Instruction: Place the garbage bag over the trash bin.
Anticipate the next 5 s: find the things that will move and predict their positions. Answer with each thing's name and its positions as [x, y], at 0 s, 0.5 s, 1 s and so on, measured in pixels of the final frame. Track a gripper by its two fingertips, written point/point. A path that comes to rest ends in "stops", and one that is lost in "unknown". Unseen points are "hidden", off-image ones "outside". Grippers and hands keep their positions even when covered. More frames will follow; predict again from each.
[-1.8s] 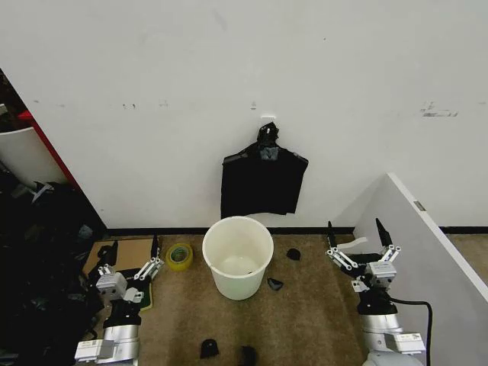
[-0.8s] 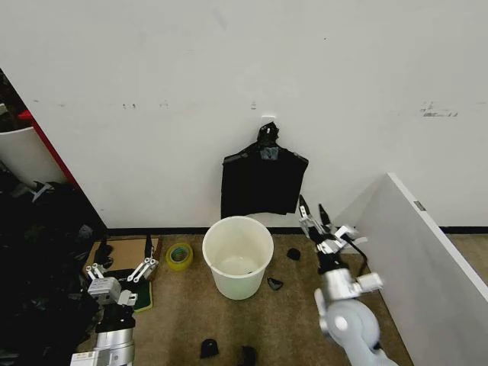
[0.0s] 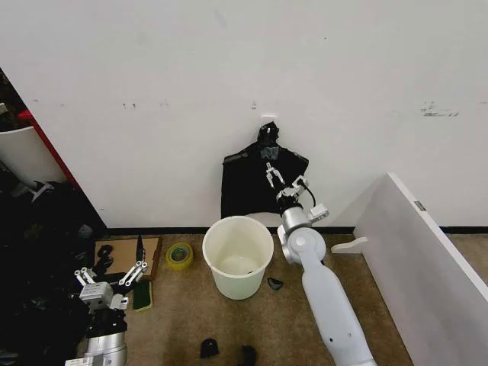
black garbage bag: [263, 175] [263, 175] [263, 175] [264, 176] [267, 182] [271, 190] [269, 193] [265, 191] stops
robot's left gripper: [95, 242]/[137, 237] [100, 242]/[141, 237] [101, 242]/[142, 237] [99, 244]/[139, 238] [102, 242]/[143, 237] [102, 242]/[143, 236] [101, 240]/[142, 234] [104, 237]/[144, 232] stops
robot's right gripper: [277, 171]/[268, 158] [279, 159]/[273, 149] [274, 155]/[272, 153] [269, 179]/[269, 179] [275, 227]/[275, 227] [279, 251]/[279, 251] [277, 266]/[277, 266] [281, 262]/[271, 274] [306, 219]/[280, 233] [292, 206]/[276, 218] [293, 213]/[289, 215]

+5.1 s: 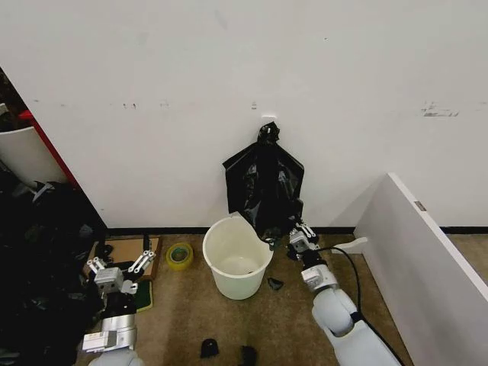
black garbage bag: [265, 190] [262, 189] [258, 188] [259, 188] [255, 186] [244, 188] [236, 201] [229, 223] [226, 218] [227, 225] [231, 238]
robot's left gripper: [105, 234]/[145, 229] [164, 192]/[194, 209] [206, 179]/[228, 198] [215, 181]/[231, 195] [210, 187]/[218, 192] [192, 193]/[192, 193] [193, 193]/[193, 193] [198, 195]/[198, 195] [195, 202]/[195, 202] [198, 219]/[198, 219] [195, 239]/[195, 239]
robot's right gripper: [294, 214]/[292, 216] [272, 208]/[272, 208] [268, 205]/[268, 205] [264, 205]/[264, 205] [263, 207]/[262, 207] [258, 216]/[258, 217] [254, 237]/[254, 237] [249, 229]/[249, 229] [238, 231]/[238, 231] [231, 227]/[231, 227] [264, 256]/[264, 256]

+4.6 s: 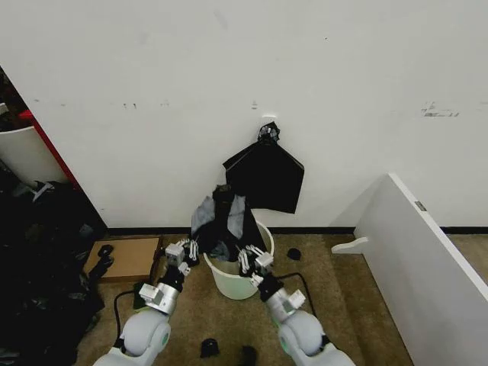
black garbage bag: [227, 227] [232, 241] [224, 252] [223, 253] [226, 255] [223, 257] [226, 260] stops
robot's left gripper: [198, 224]/[198, 224] [192, 239]/[193, 239] [183, 254]/[183, 254] [181, 258]/[181, 258] [188, 263]/[188, 263] [178, 258]/[187, 260] [167, 258]/[190, 266] [171, 256]/[198, 266] [187, 253]/[214, 267] [187, 256]/[214, 270] [211, 262]/[234, 282]
robot's right gripper: [233, 233]/[233, 233] [264, 262]/[264, 262] [263, 285]/[263, 285] [270, 281]/[270, 281] [269, 273]/[269, 273] [269, 279]/[261, 283] [279, 282]/[258, 297] [286, 280]/[259, 293] [291, 296]/[265, 296] [278, 296]/[254, 306] [274, 293]/[252, 312]

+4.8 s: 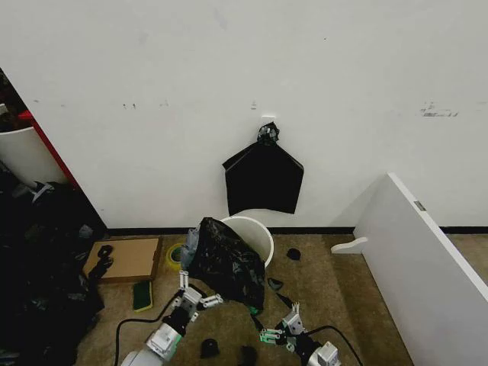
black garbage bag: [225, 262] [225, 261] [225, 260] [225, 260] [225, 259] [225, 259] [234, 263] [239, 268] [241, 275] stops
white trash bin: [238, 257] [238, 257] [238, 257] [238, 257] [238, 257] [238, 257] [247, 258] [255, 265] [258, 276] [258, 280] [258, 280]
robot's left gripper: [199, 258]/[225, 275] [213, 257]/[236, 277] [219, 253]/[242, 272] [194, 248]/[222, 267] [159, 237]/[192, 250] [151, 244]/[185, 254] [152, 247]/[187, 256] [164, 245]/[198, 254] [162, 245]/[197, 254] [156, 247]/[191, 255] [151, 247]/[184, 254]
robot's right gripper: [276, 295]/[253, 314] [272, 293]/[249, 314] [271, 284]/[249, 308] [285, 224]/[263, 227] [274, 219]/[253, 224] [269, 229]/[256, 233] [277, 243]/[275, 243] [289, 266]/[289, 266] [292, 277]/[292, 277] [316, 249]/[302, 242] [268, 251]/[240, 258]

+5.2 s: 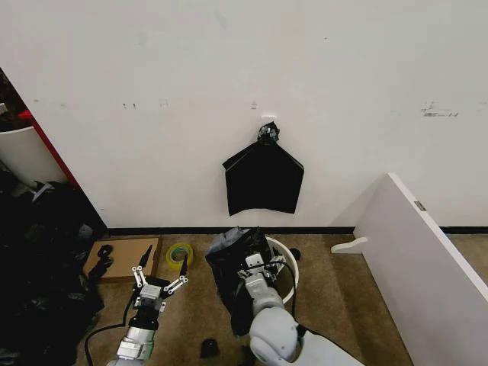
black garbage bag: [242, 278] [242, 278] [244, 276] [242, 277] [241, 276] [241, 276] [242, 275] [242, 278] [230, 268] [235, 261] [220, 245]
white trash bin: [258, 280] [258, 280] [258, 280] [258, 280] [258, 280] [258, 280] [258, 280] [256, 283] [235, 275] [241, 278] [217, 255]
robot's left gripper: [152, 247]/[185, 254] [154, 246]/[186, 254] [170, 252]/[200, 261] [195, 262]/[222, 267] [211, 273]/[238, 273] [217, 273]/[243, 272] [224, 276]/[239, 276] [222, 278]/[223, 277] [203, 266]/[203, 266] [206, 258]/[206, 258] [187, 231]/[188, 231]
robot's right gripper: [271, 249]/[245, 259] [272, 253]/[256, 259] [272, 251]/[269, 251] [268, 252]/[268, 252] [265, 252]/[265, 252] [264, 250]/[264, 250] [264, 250]/[264, 250] [264, 253]/[264, 253] [259, 240]/[259, 240] [272, 231]/[272, 231] [258, 254]/[258, 254]

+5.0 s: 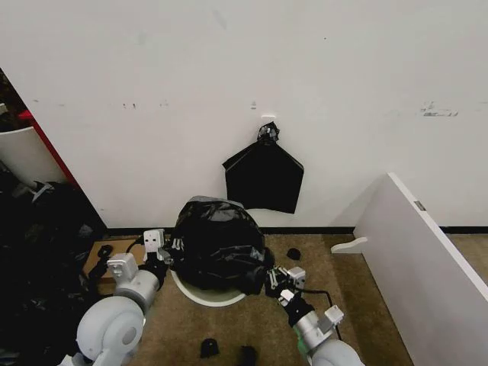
black garbage bag: [220, 245] [211, 251] [212, 234] [209, 222] [209, 224] [214, 228] [218, 232] [213, 235] [213, 234] [218, 231] [222, 227]
white trash bin: [217, 255] [208, 249] [208, 234] [203, 223] [204, 225] [210, 228] [215, 232] [210, 231] [211, 230] [216, 228] [221, 227]
robot's left gripper: [187, 231]/[188, 231] [173, 218]/[174, 218] [173, 217]/[173, 217] [162, 215]/[163, 215] [170, 211]/[170, 211] [180, 214]/[180, 214] [178, 215]/[178, 215] [172, 214]/[172, 214] [179, 219]/[179, 219] stops
robot's right gripper: [258, 254]/[258, 254] [239, 282]/[239, 282] [253, 258]/[245, 267] [275, 239]/[256, 260] [269, 227]/[240, 237] [272, 244]/[245, 256] [250, 247]/[239, 252] [231, 264]/[231, 264] [225, 305]/[225, 305] [258, 275]/[258, 275] [267, 264]/[267, 264]

